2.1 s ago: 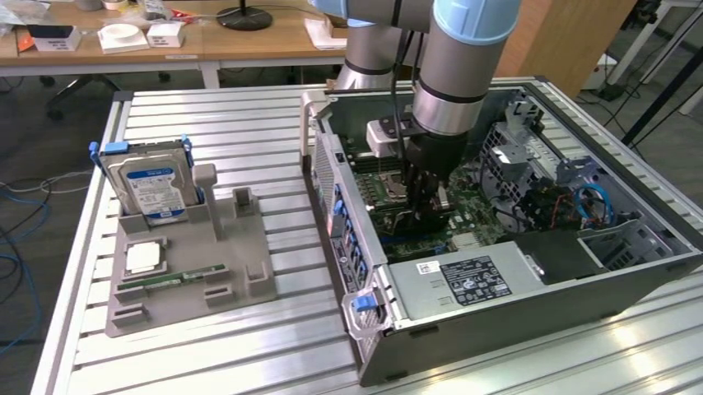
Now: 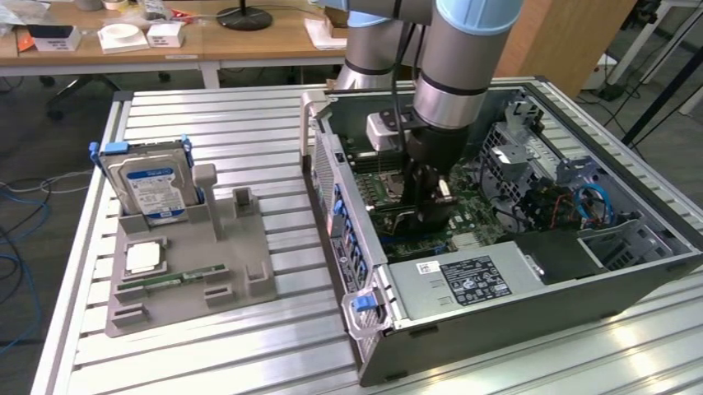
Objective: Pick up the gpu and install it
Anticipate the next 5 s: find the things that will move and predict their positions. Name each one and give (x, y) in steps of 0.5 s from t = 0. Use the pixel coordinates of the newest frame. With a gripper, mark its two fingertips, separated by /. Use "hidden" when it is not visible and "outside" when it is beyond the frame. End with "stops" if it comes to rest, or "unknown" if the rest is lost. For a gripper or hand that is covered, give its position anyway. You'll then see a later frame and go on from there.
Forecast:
gripper: (407, 206)/(417, 226) (408, 202)/(418, 223) (409, 199)/(420, 220) (410, 201)/(418, 218) (412, 206)/(416, 213) (414, 210)/(414, 210) (414, 210)/(414, 210) (414, 210)/(414, 210) (414, 210)/(414, 210) (411, 213)/(411, 213) (410, 215)/(410, 215)

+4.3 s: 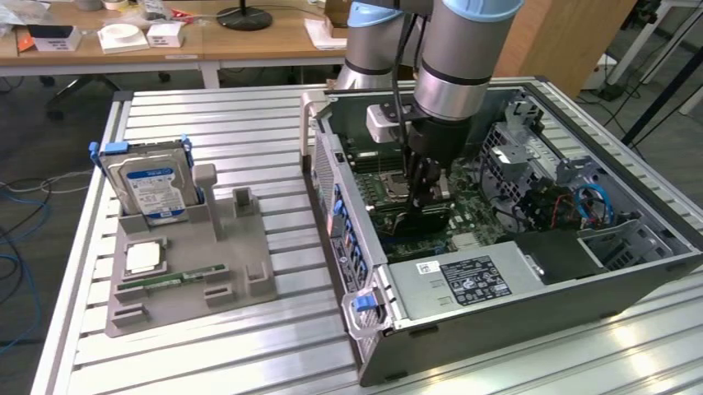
gripper: (412, 212)/(412, 212) (411, 214)/(411, 214) (410, 215)/(410, 215) (409, 206)/(409, 206) (397, 202)/(397, 202) (382, 204)/(382, 204) (374, 205)/(374, 205) (367, 203)/(368, 203) stops

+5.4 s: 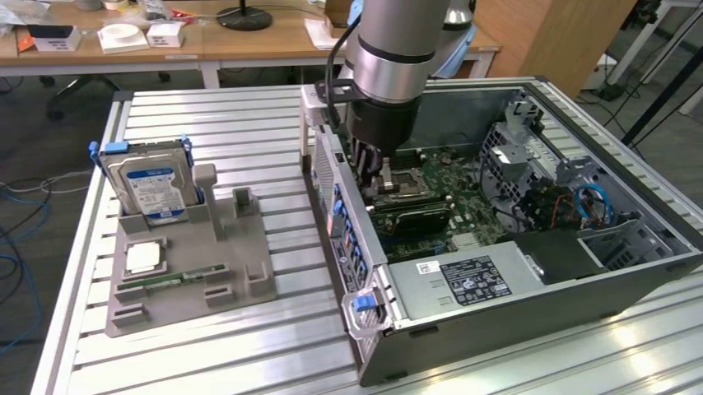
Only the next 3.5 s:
gripper: (361, 204)/(361, 205) (360, 204)/(360, 205) (361, 199)/(361, 200) (360, 200)/(360, 201) (360, 203)/(360, 204) (361, 202)/(361, 202) (370, 197)/(370, 198) (383, 193)/(383, 194)

